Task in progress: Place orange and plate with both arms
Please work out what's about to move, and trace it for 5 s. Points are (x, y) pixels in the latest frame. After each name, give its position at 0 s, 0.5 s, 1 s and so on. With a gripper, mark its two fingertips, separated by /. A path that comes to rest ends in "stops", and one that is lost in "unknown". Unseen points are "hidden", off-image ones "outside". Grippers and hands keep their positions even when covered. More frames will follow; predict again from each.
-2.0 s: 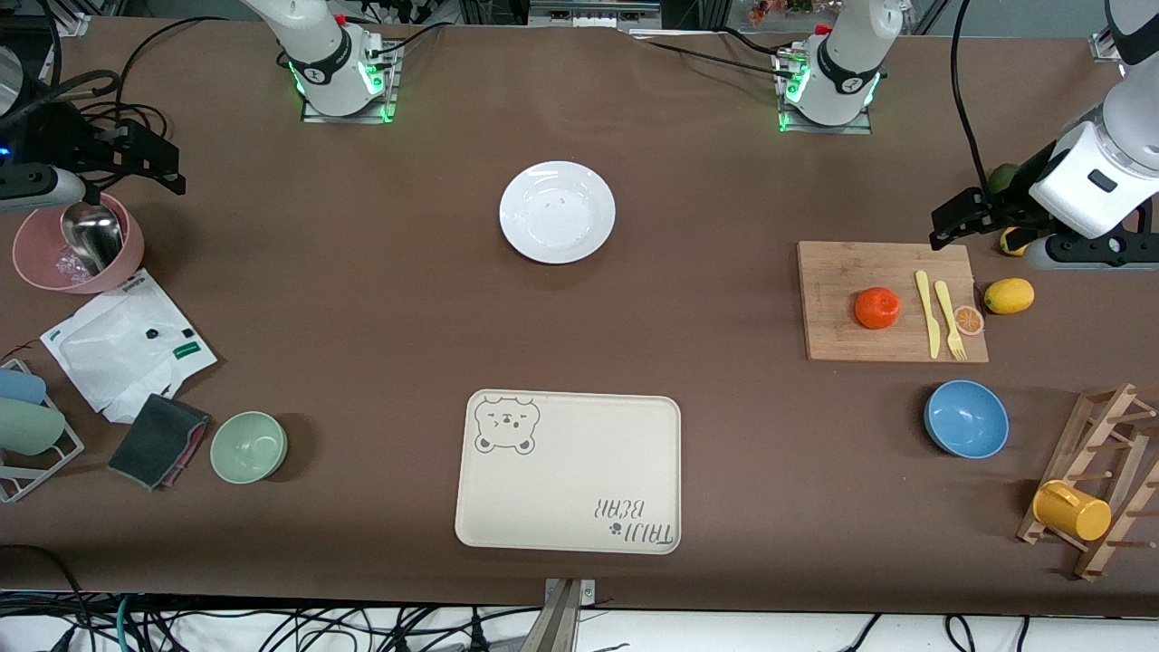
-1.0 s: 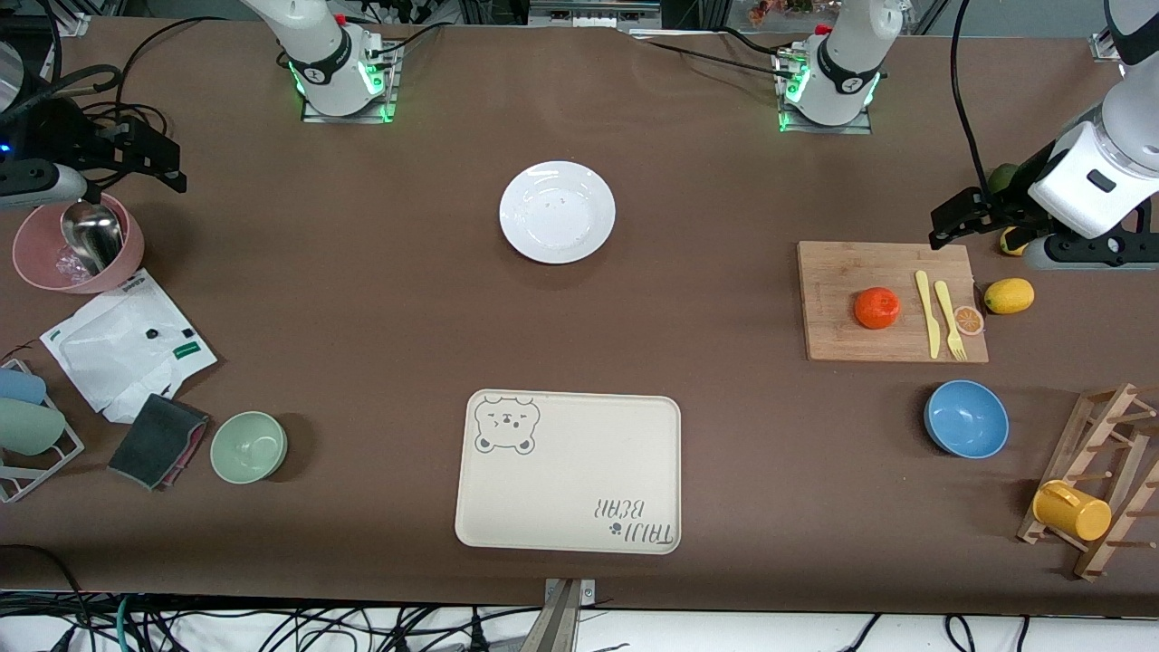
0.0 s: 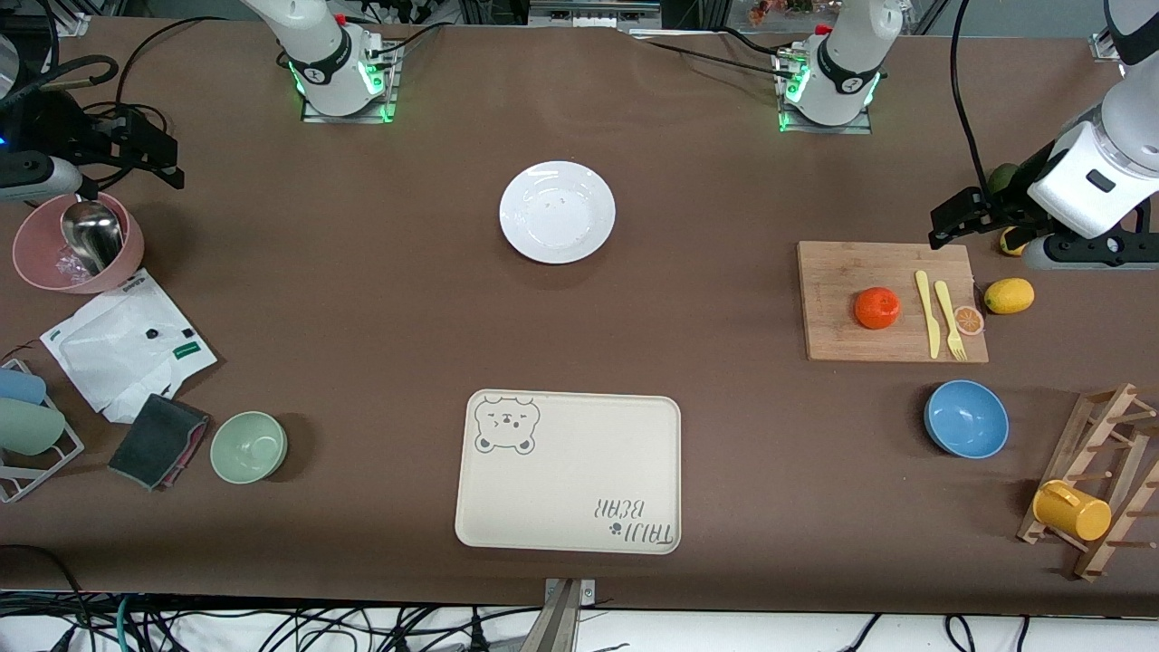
robot's left gripper: (934, 241)/(1004, 242) (934, 241)/(1004, 242) (934, 241)/(1004, 242) (934, 241)/(1004, 242) (940, 262)/(1007, 259) (897, 314)/(952, 311) (865, 311)/(914, 310) (869, 312)/(918, 311) (864, 310)/(912, 310) (855, 306)/(901, 305) (857, 306)/(896, 305)

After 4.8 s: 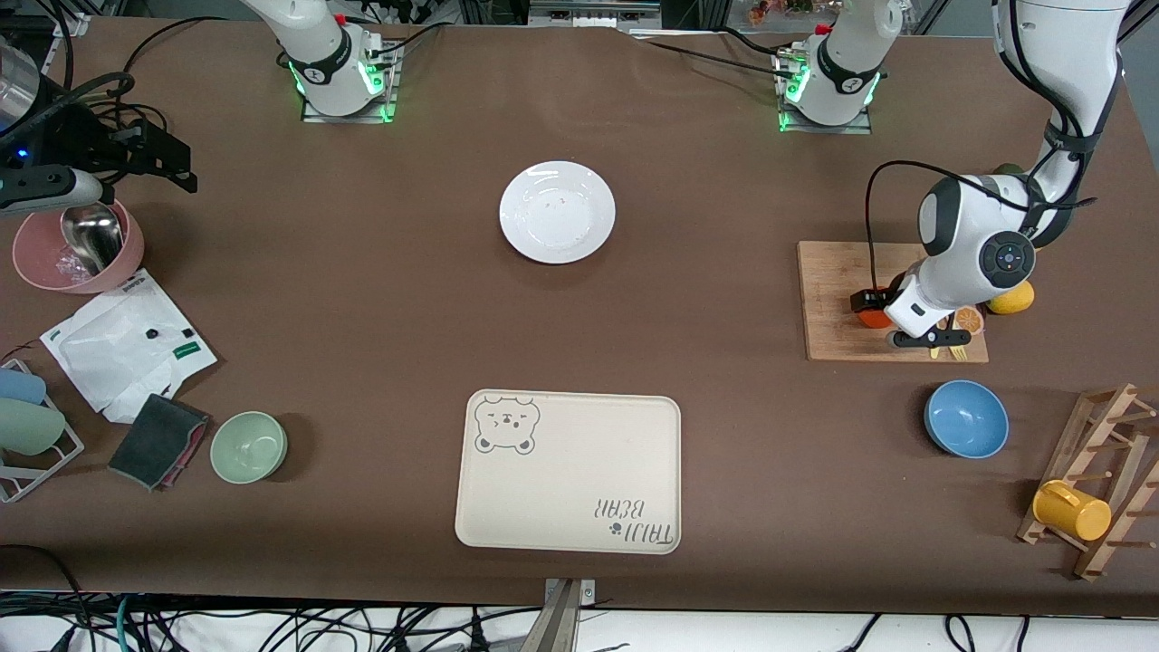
orange: (876, 308) (871, 306) (750, 278) (658, 241) (567, 203) stops
robot's left gripper: (857, 306)/(896, 305) (852, 306)/(891, 304) (731, 279)/(772, 270) (592, 212)/(631, 200) (544, 194)/(579, 184) (543, 207)/(577, 196) (538, 217)/(578, 203) (564, 238)/(610, 220) (632, 265)/(687, 248) (769, 298)/(831, 290) (876, 283)/(945, 285)
robot's right gripper: (116, 197)/(191, 186) (116, 197)/(192, 186) (116, 197)/(192, 186) (116, 197)/(192, 186) (117, 197)/(192, 186) (119, 197)/(194, 186) (119, 197)/(194, 186) (119, 197)/(194, 186) (130, 198)/(203, 184) (184, 211)/(248, 193) (270, 251)/(325, 230)

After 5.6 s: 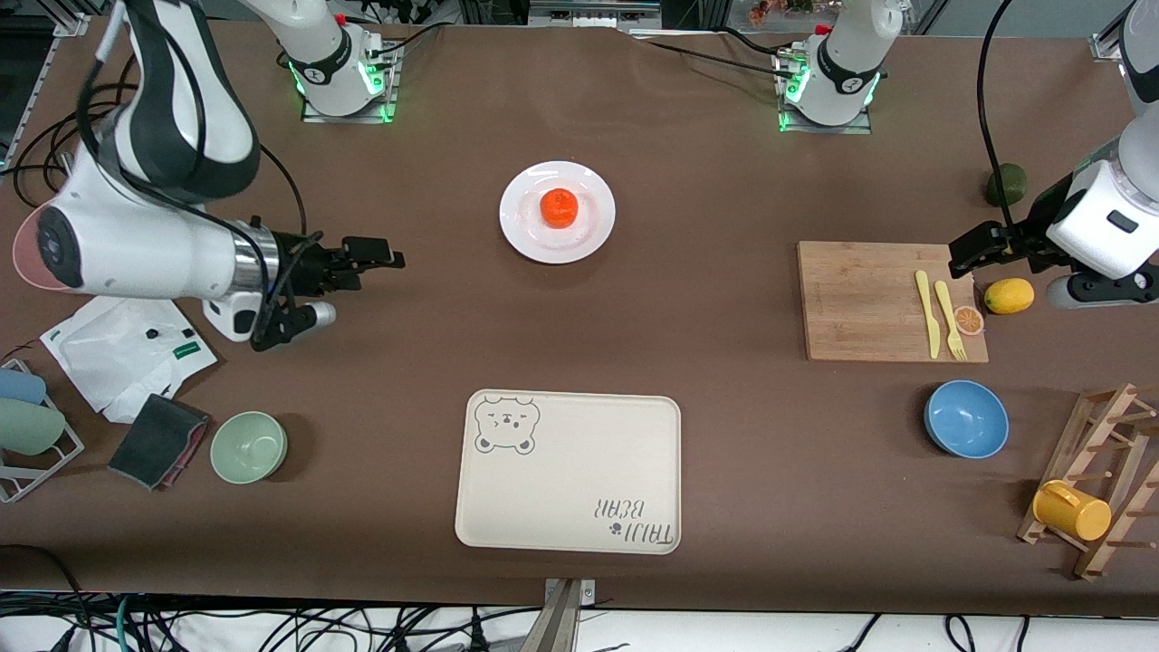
robot's left gripper: (954, 269)/(1026, 264) (957, 251)/(1026, 250) (951, 249)/(1019, 249) (948, 248)/(1017, 249) (946, 244)/(1016, 245) stops
robot's right gripper: (362, 283)/(402, 262) (405, 291)/(435, 272) (450, 280)/(472, 260) (483, 268)/(504, 249) (497, 245)/(517, 225) (495, 229)/(513, 208) (504, 221)/(519, 203) (510, 218)/(524, 201) stops

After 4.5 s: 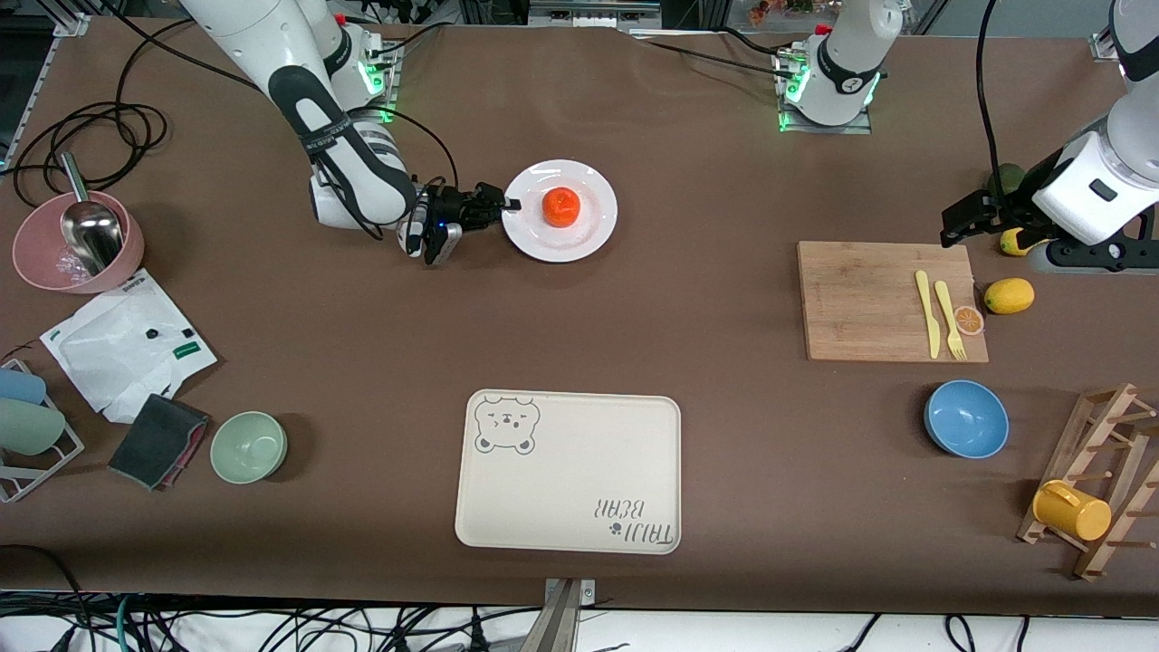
orange: (561, 206) (562, 205) (564, 203) (567, 209) (579, 241) (581, 302) (580, 354) (576, 391) (572, 429) (570, 441) (570, 443)
white plate: (560, 210) (561, 209) (562, 208) (565, 215) (578, 246) (578, 306) (576, 358) (571, 395) (566, 432) (566, 445) (566, 446)
robot's right gripper: (513, 214)/(521, 203) (516, 211)/(519, 208) (517, 210)/(517, 209) (518, 213)/(519, 212) (530, 238)/(531, 238) (538, 283)/(539, 282) (525, 350)/(526, 350) (521, 396)/(522, 396) (516, 424)/(517, 424) (519, 427)/(520, 427) (511, 432)/(520, 431)

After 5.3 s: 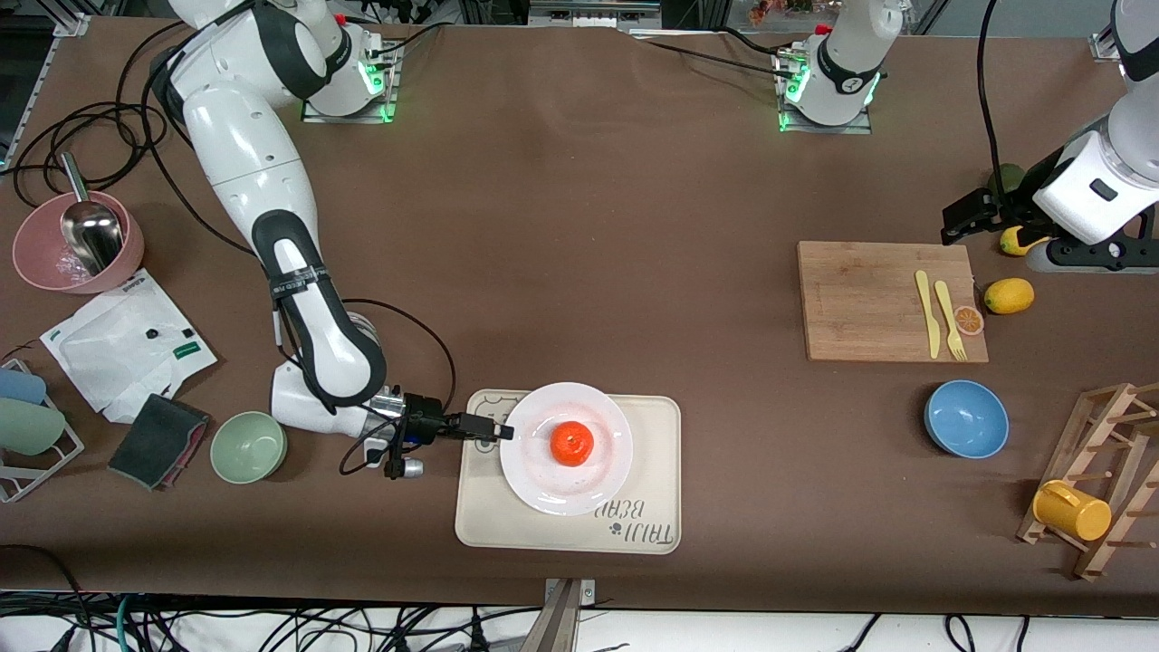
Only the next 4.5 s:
robot's right gripper: (502, 436)/(516, 433) (480, 431)/(505, 421) (426, 393)/(462, 372) (339, 321)/(381, 297) (266, 251)/(321, 229) (192, 213)/(262, 196) (165, 202)/(240, 187) (154, 203)/(229, 190) (160, 203)/(233, 189) (150, 204)/(223, 191)

